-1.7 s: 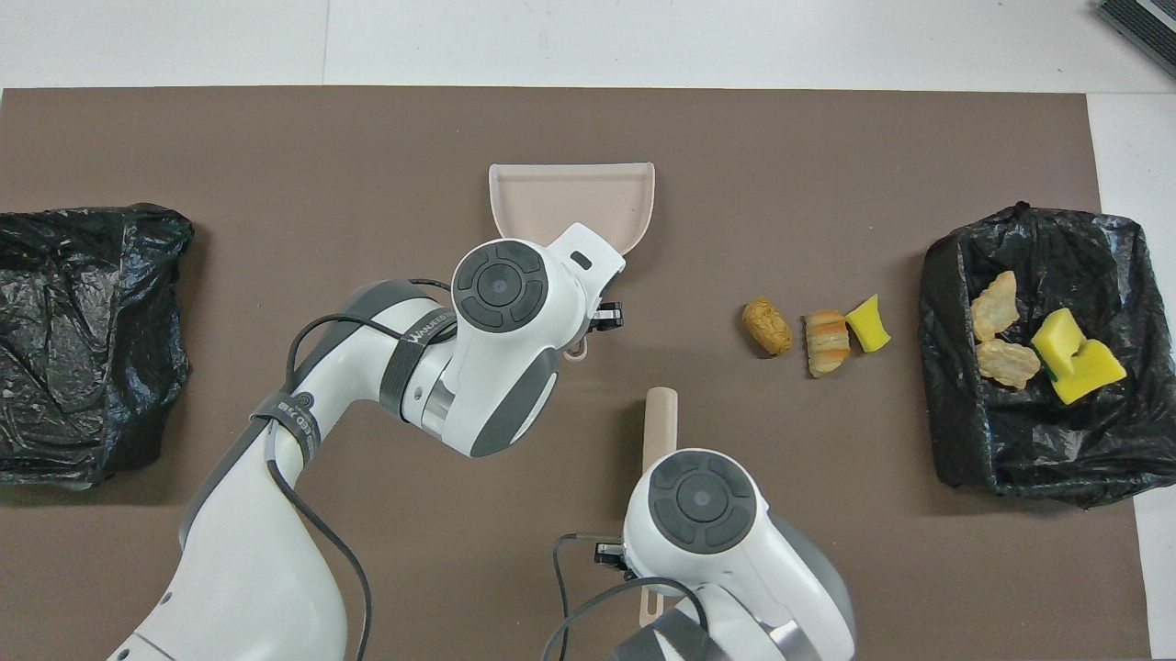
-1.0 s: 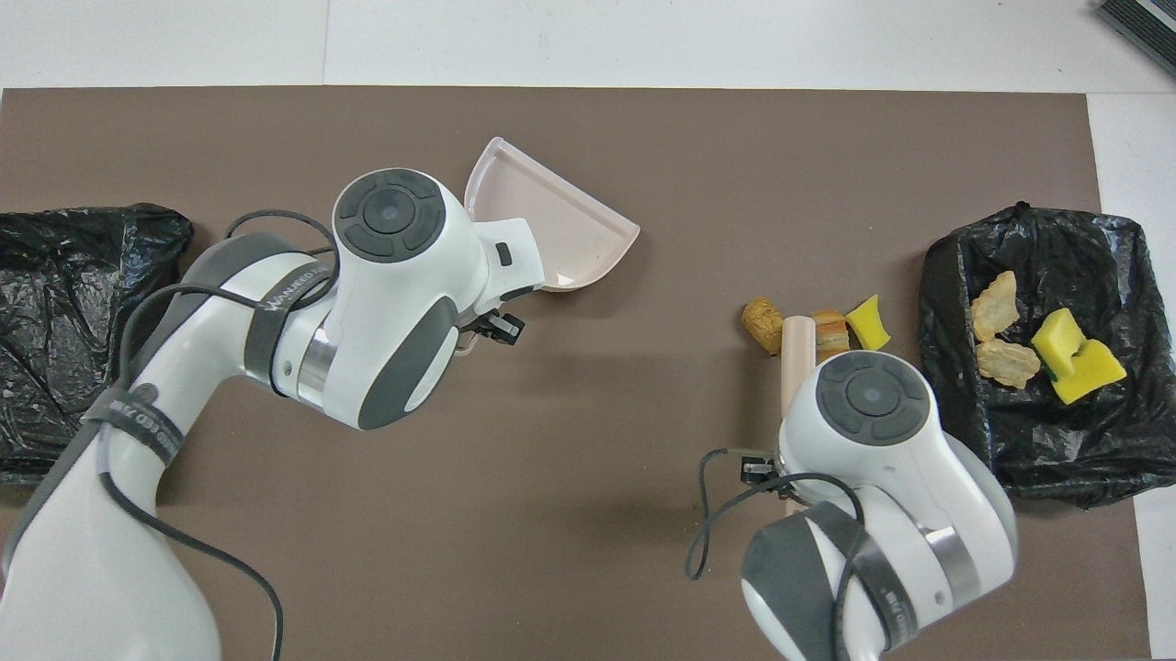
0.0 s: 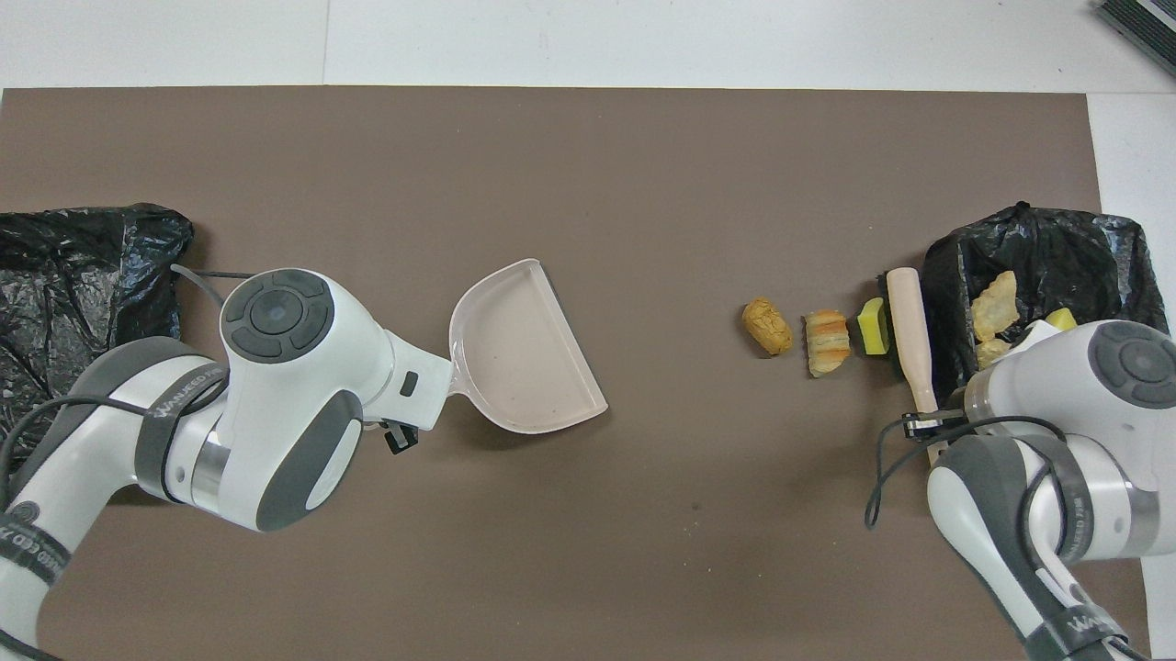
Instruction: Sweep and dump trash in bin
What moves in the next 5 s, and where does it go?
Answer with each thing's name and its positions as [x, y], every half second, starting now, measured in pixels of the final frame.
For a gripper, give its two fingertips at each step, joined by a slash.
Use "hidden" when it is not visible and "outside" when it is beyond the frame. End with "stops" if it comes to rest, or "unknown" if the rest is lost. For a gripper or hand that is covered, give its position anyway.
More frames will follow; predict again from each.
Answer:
beige hand brush: [921, 380] [852, 384] [771, 388] [678, 402] [620, 423] [631, 422] [680, 395] [706, 349] [670, 338] [617, 367] [608, 391]
brown nugget: [766, 327] [742, 327] [692, 321] [620, 312] [584, 307] [578, 306] [577, 307] [577, 307] [563, 310] [527, 323] [492, 334]
striped bread piece: [827, 342] [780, 355] [718, 371] [642, 389] [596, 401] [598, 404] [603, 406] [603, 406] [602, 405] [585, 405] [551, 399]
yellow-green sponge piece: [873, 327] [809, 330] [735, 333] [647, 344] [582, 365] [590, 374] [637, 366] [658, 334] [622, 311] [572, 323] [565, 362]
robot's left gripper: [401, 412]/[390, 390] [425, 413]/[414, 392] [425, 417]/[415, 396] [425, 417]/[413, 396] [423, 417]/[412, 397] stops
robot's right gripper: [938, 428]/[919, 429] [879, 432]/[861, 436] [804, 427]/[786, 431] [686, 450]/[669, 453] [628, 477]/[610, 480] [656, 496]/[636, 498] [693, 467]/[674, 470] [750, 397]/[732, 402] [695, 368]/[679, 374] [635, 417]/[619, 425] [644, 448]/[626, 455]

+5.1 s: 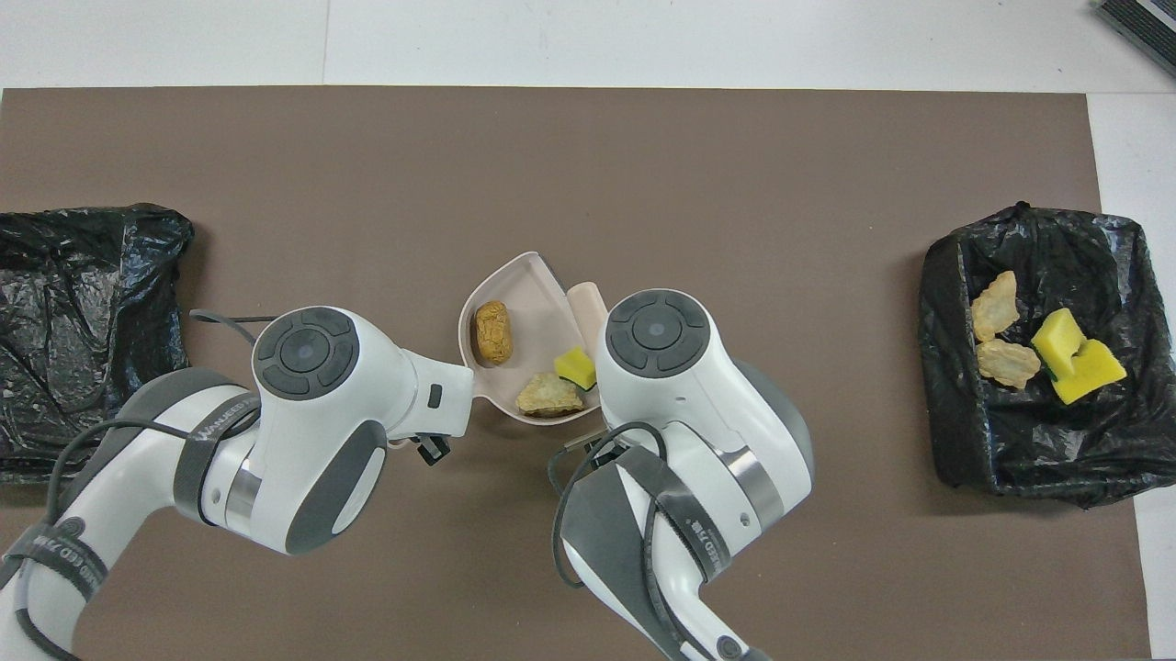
beige dustpan: [522, 351] [490, 322] [496, 339] [493, 352] [493, 356] [480, 351] [437, 337] [330, 315] [164, 299] [47, 311] [4, 345]
beige hand brush: [617, 389] [621, 394] [577, 377] [563, 399] [581, 442] [630, 453] [656, 450] [642, 460] [605, 490] [583, 515] [573, 528]
brown nugget: [491, 332] [457, 307] [465, 323] [463, 336] [464, 339] [450, 333] [405, 324] [295, 308] [117, 297] hidden hidden
striped bread piece: [548, 395] [525, 360] [527, 382] [519, 398] [515, 395] [512, 384] [472, 370] [372, 344] [205, 327] [67, 339] [5, 372]
yellow-green sponge piece: [575, 367] [583, 354] [533, 347] [520, 375] [536, 389] [550, 372] [510, 351] [404, 315] [233, 290] [87, 309] [18, 350]
robot's left gripper: [427, 424]/[414, 406] [402, 405]/[385, 389] [403, 420]/[388, 403] [398, 436]/[383, 418] [403, 436]/[388, 419] [398, 432]/[381, 416] [374, 426]/[358, 411] [256, 419]/[235, 406] [43, 429]/[19, 420] outside outside
robot's right gripper: [654, 449]/[635, 456] [665, 458]/[645, 465] [604, 446]/[584, 452] [582, 459]/[562, 464] [609, 503]/[591, 509] [668, 510]/[650, 518] [698, 503]/[682, 513] [681, 519]/[661, 523] [614, 560]/[594, 562] [595, 582]/[576, 584] [597, 583]/[561, 588]

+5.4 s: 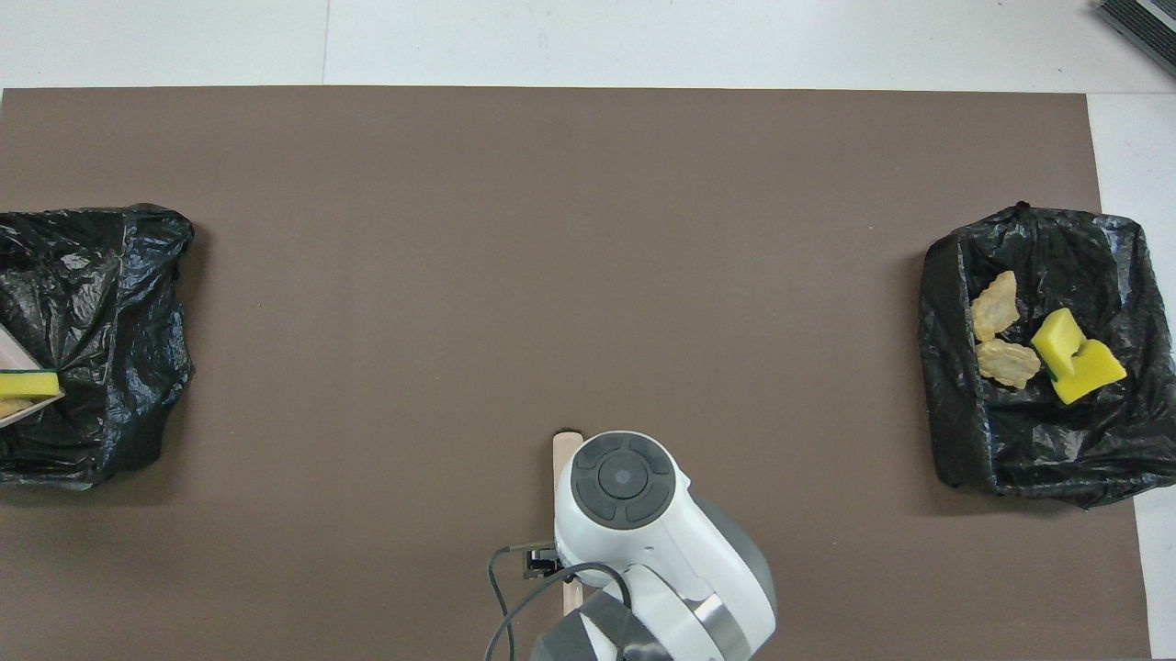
beige dustpan: [4, 382] hidden hidden hidden [49, 262] [288, 258] [474, 255] [541, 256] [570, 264] [577, 275] [577, 275]
striped bread piece: [9, 408] [18, 413] [19, 402] [20, 379] [3, 387] hidden [4, 387] stops
yellow-green sponge piece: [26, 384] [60, 398] [63, 392] [70, 384] [70, 384] hidden [70, 384] [70, 384] [70, 384] [70, 384] hidden
robot's left gripper: outside outside outside outside outside [195, 363]/[171, 344] [461, 366]/[435, 361] [561, 363]/[538, 365] [581, 367]/[557, 368] [597, 363]/[555, 370] [529, 317]/[457, 334]
robot's right gripper: [630, 565]/[554, 571] [709, 489]/[628, 506] [845, 394]/[762, 422] [991, 326]/[905, 359] [1076, 304]/[978, 312] [1109, 306]/[1008, 308] [1117, 315]/[1014, 317] [1098, 324]/[999, 322] [1080, 324]/[982, 323] stops

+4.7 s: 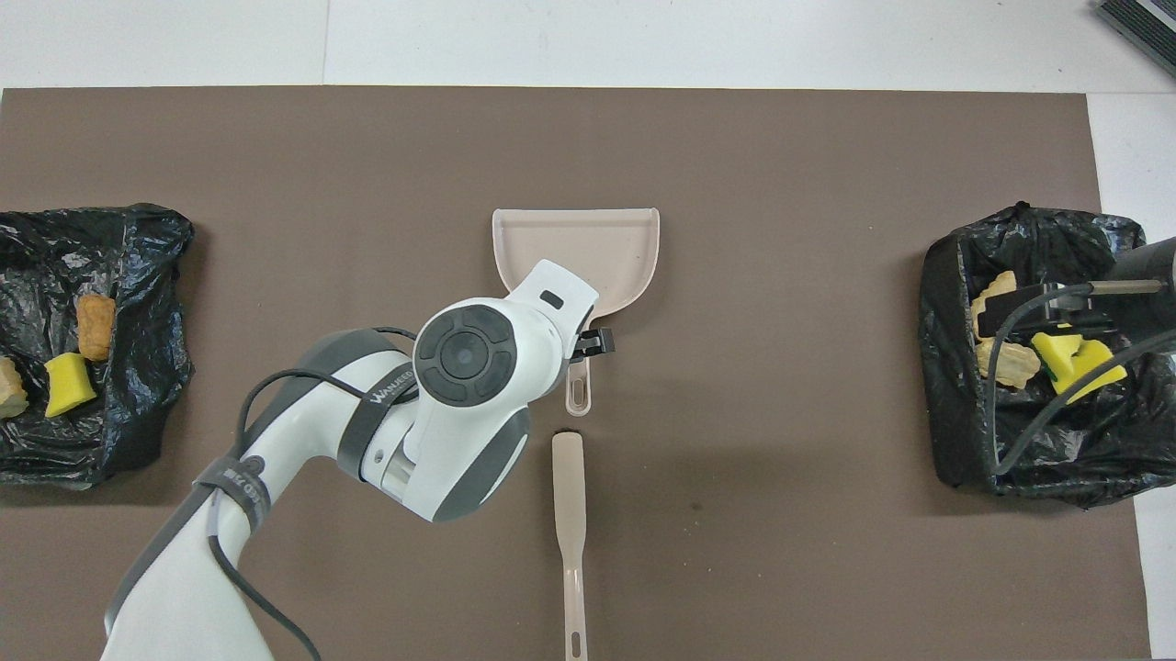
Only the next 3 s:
robot's left gripper: [586, 340]/[520, 354] [444, 320]/[366, 330] [283, 353]/[200, 348] [151, 332]/[60, 332] [88, 381]/outside [77, 377]/outside [59, 366]/outside

